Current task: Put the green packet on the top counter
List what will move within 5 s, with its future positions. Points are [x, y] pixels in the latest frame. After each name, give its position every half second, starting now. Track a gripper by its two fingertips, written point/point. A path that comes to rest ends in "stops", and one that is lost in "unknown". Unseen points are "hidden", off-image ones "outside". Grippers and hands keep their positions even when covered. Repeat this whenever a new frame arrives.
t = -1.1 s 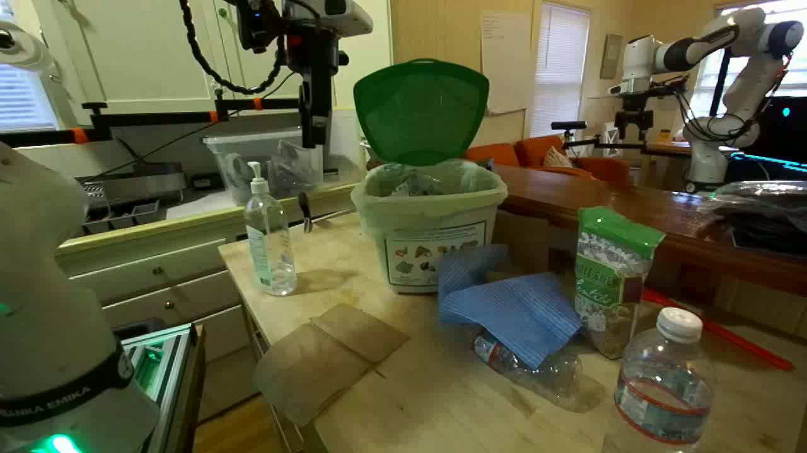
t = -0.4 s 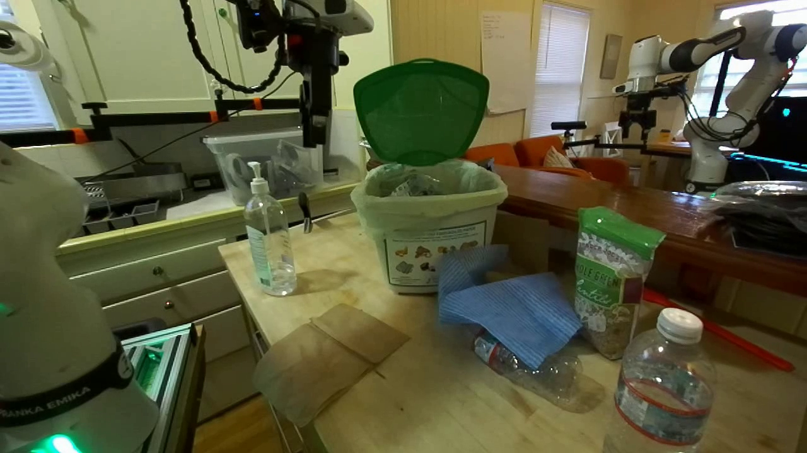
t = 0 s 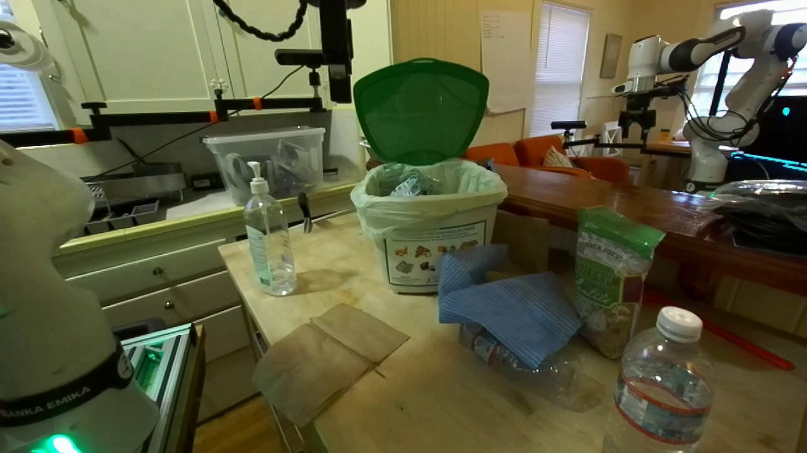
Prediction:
green packet: [613, 282] [613, 282] [613, 282] [613, 282] [613, 282] [613, 282] [619, 288] [614, 242] [611, 157] [610, 126] [612, 143]
gripper: [342, 102]/[345, 105] [361, 75]/[367, 76] [454, 100]/[459, 86] [545, 144]/[558, 119] [566, 177]/[593, 150] [601, 221]/[642, 199] [626, 244]/[644, 237] [627, 213]/[628, 212] [627, 99]/[628, 99] [624, 61]/[625, 61] [624, 102]/[625, 101]

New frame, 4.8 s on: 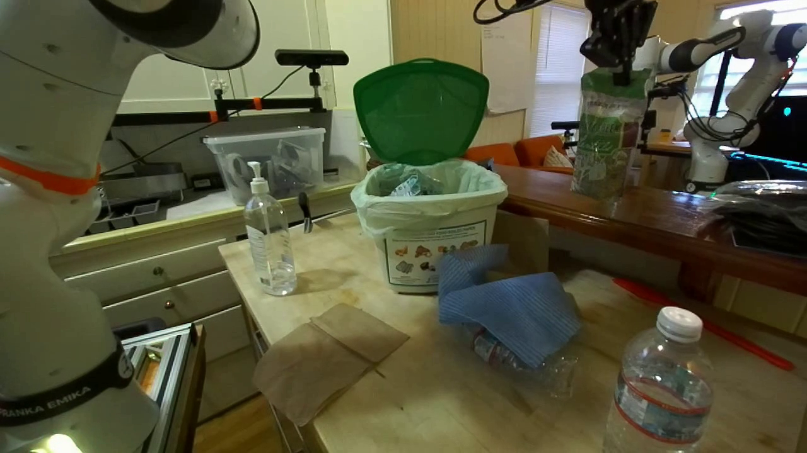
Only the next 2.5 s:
green packet: [610, 135] [616, 153] stops
gripper: [624, 85]/[625, 84] [628, 106]/[629, 105] [633, 105]/[634, 104] [628, 96]/[641, 82] [576, 20]/outside outside

